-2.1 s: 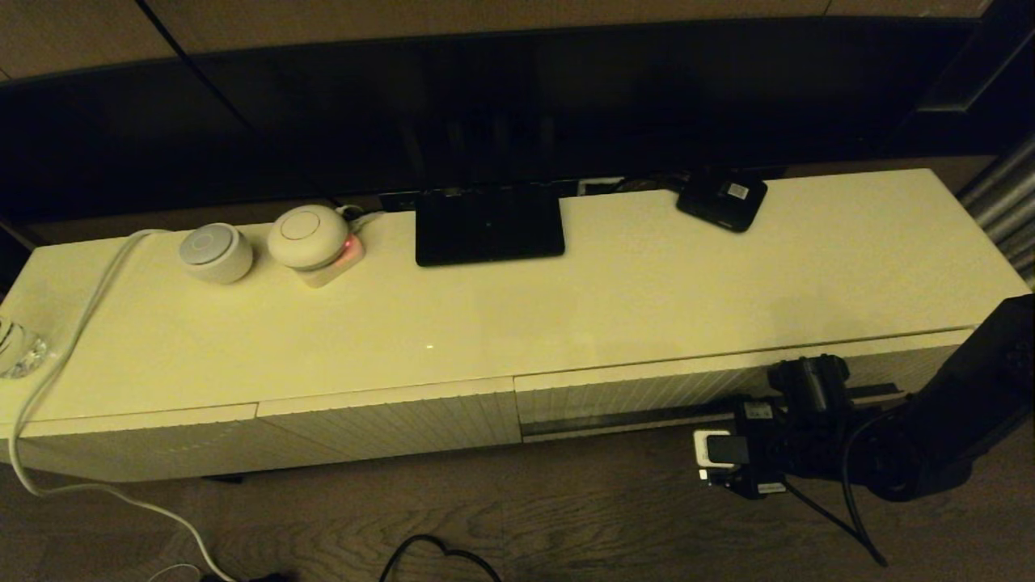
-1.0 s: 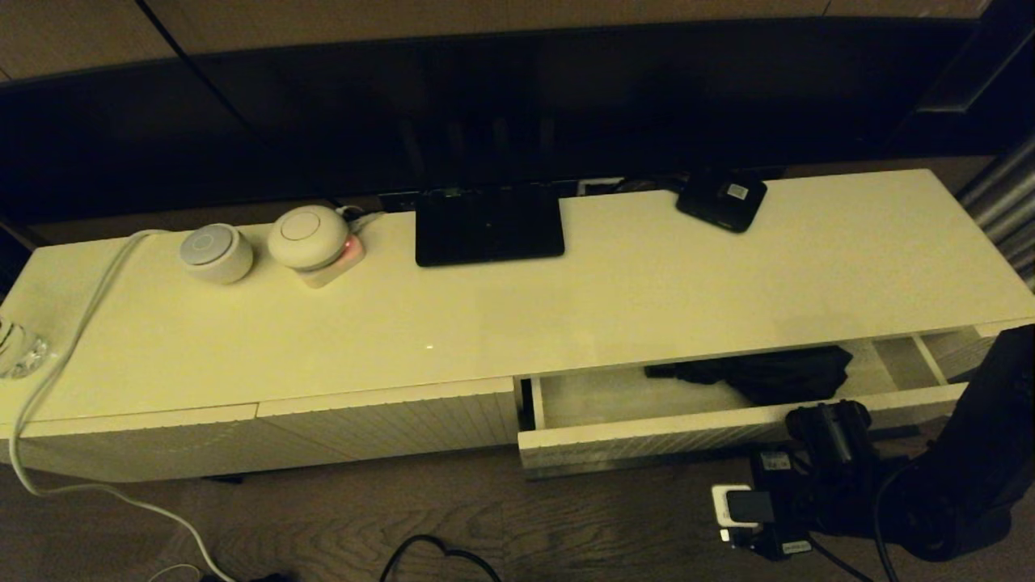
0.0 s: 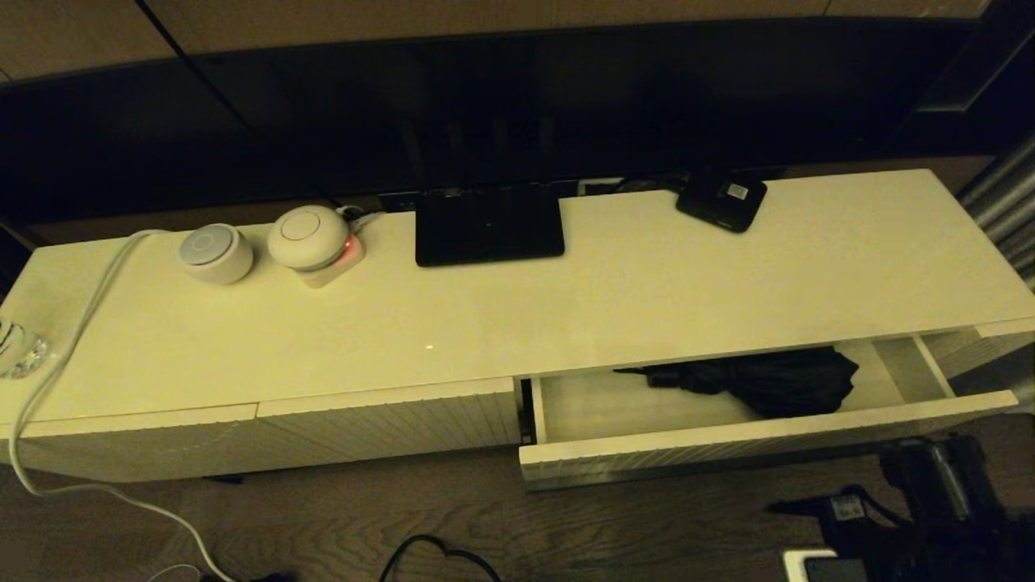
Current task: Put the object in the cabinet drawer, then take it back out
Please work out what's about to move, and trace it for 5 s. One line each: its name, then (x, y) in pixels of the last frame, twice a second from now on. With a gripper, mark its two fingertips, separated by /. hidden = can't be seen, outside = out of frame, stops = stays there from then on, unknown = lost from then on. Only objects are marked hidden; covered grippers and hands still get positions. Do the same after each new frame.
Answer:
black folding umbrella: (768, 373) (768, 373) (768, 373) (768, 373) (768, 373) (768, 373) (768, 373) (768, 373) (768, 374) (769, 378) (774, 394)
robot's right gripper: outside/(774, 523) outside outside (951, 572)/(953, 573) (876, 494)/(878, 495) (834, 462)/(836, 462) (805, 425)/(807, 425) (799, 423)/(801, 423) (780, 404)/(781, 404) (780, 439)/(782, 439) (796, 465)/(798, 465)

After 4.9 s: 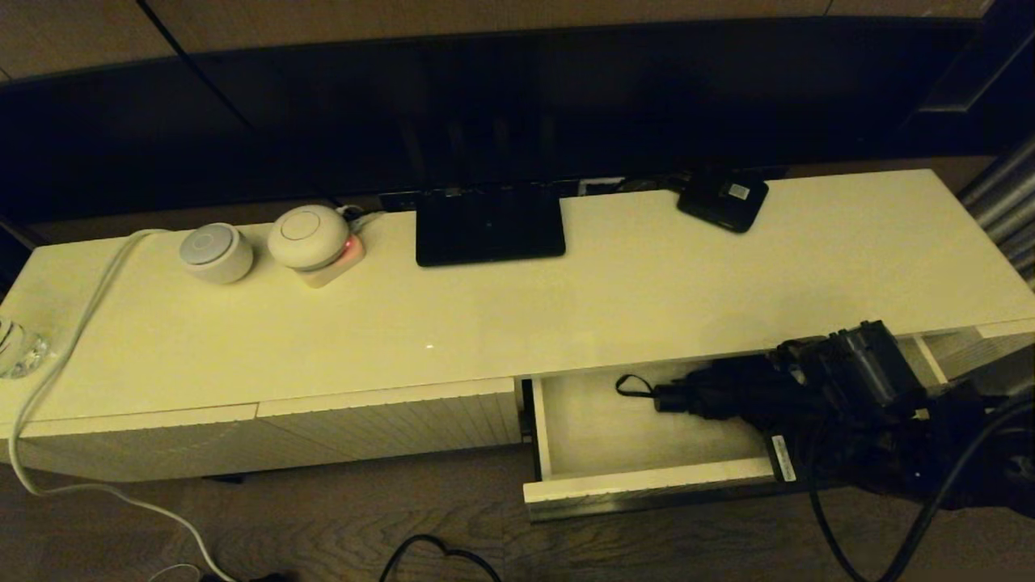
white cabinet drawer: (749, 419) (752, 426) (754, 428) (754, 428) (754, 428) (754, 428) (757, 436) (760, 446) (763, 453) (765, 459) (766, 465)
black folding umbrella: (773, 393) (777, 403) (778, 406) (778, 406) (778, 406) (778, 406) (782, 415) (786, 428) (789, 436) (792, 443) (795, 450)
robot's right gripper: (792, 460)/(794, 460) (830, 516)/(832, 515) (837, 488)/(839, 488) (820, 453)/(822, 453) (798, 443)/(800, 443) (794, 469)/(796, 469) (800, 492)/(802, 492) (813, 522)/(815, 522) (829, 561)/(830, 561) (833, 568)/(835, 567) (845, 522)/(847, 522)

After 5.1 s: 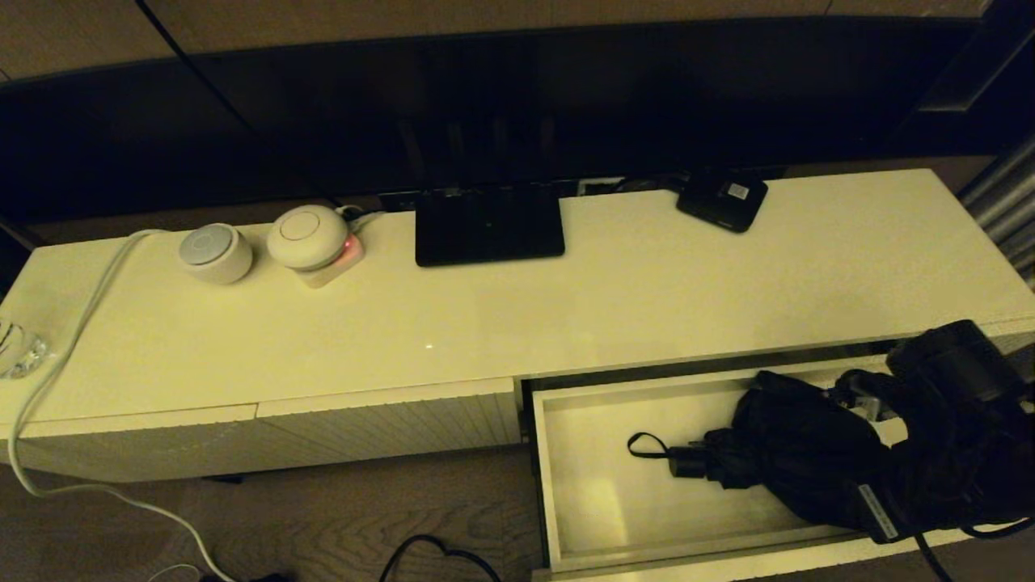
robot's right gripper: (849, 517)/(851, 517) (869, 517)/(870, 515) (890, 489)/(890, 486) (861, 493)/(861, 491) (851, 486)/(850, 484) (858, 463)/(852, 450) (876, 504)/(847, 440) (868, 490)/(835, 412) (851, 494)/(818, 413) (839, 503)/(808, 422) (844, 511)/(812, 429)

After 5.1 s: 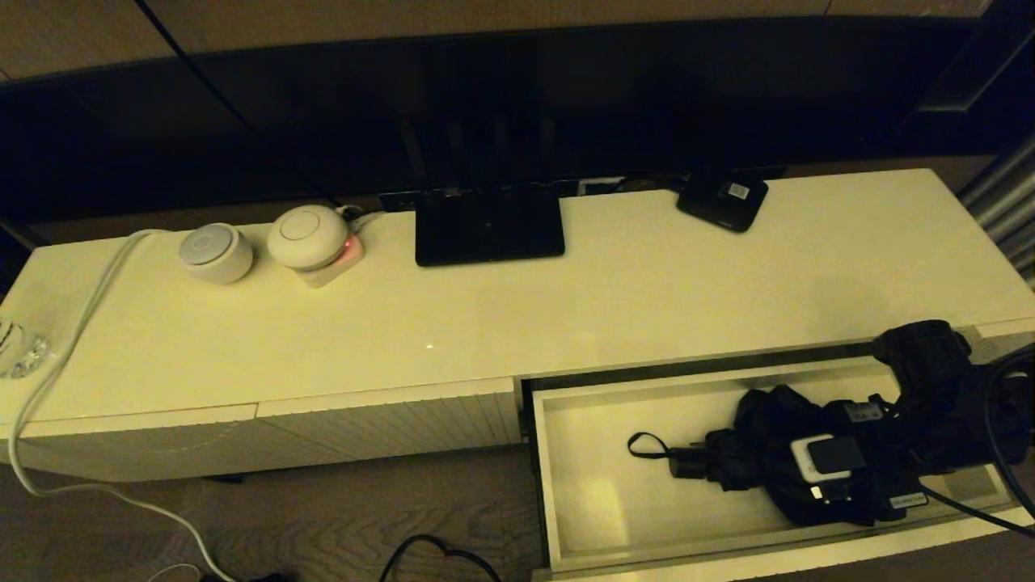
black folding umbrella: (794, 458) (796, 459) (799, 459) (814, 445) (851, 428) (832, 368) (813, 308) (803, 267) (810, 265) stops
robot's right gripper: (844, 512)/(812, 430) (835, 493)/(821, 456) (832, 477)/(829, 467) (857, 454)/(855, 449) (913, 435)/(912, 429) (949, 342)/(950, 335) (869, 286)/(870, 281) (835, 291)/(840, 268) (844, 300)/(863, 234) (893, 396)/(909, 310) (872, 540)/(871, 537)

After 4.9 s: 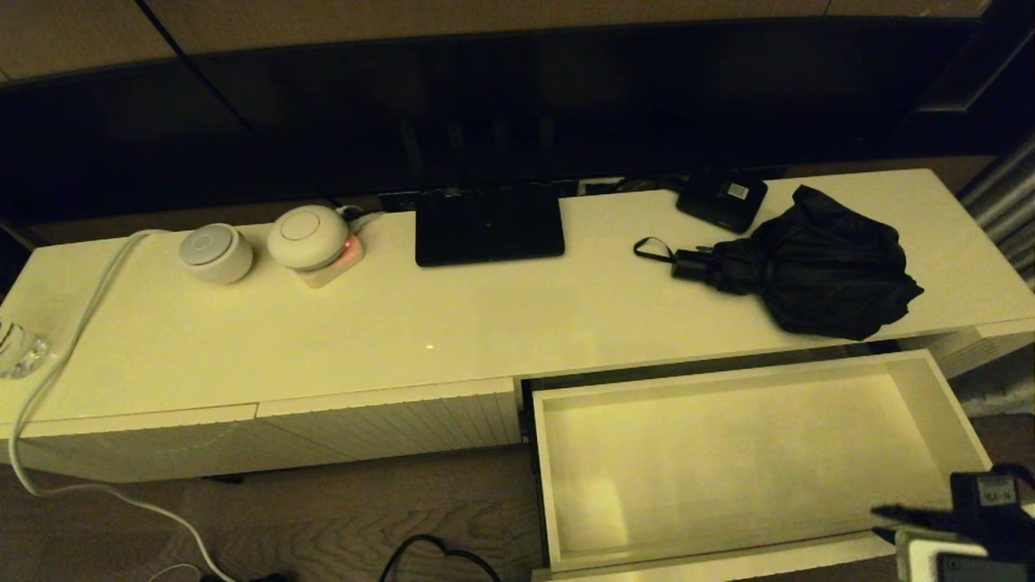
white cabinet drawer: (767, 466) (767, 466) (766, 463) (759, 445) (749, 420) (741, 399) (734, 382) (731, 375) stops
robot's right gripper: (879, 530)/(877, 511) outside outside (802, 547)/(801, 545) (789, 496)/(789, 494) (773, 444)/(773, 442) (763, 409)/(763, 407) (751, 391)/(751, 389) (751, 380)/(751, 378) (783, 410)/(783, 408) (902, 436)/(902, 434)

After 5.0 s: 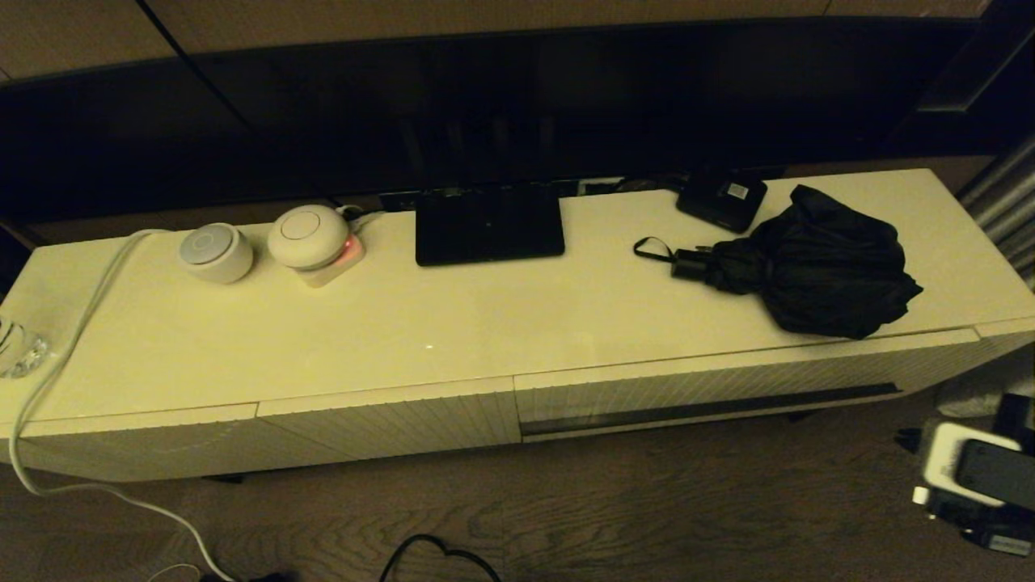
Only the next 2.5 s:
robot's right gripper: (902, 436)/(902, 434) outside outside outside outside outside

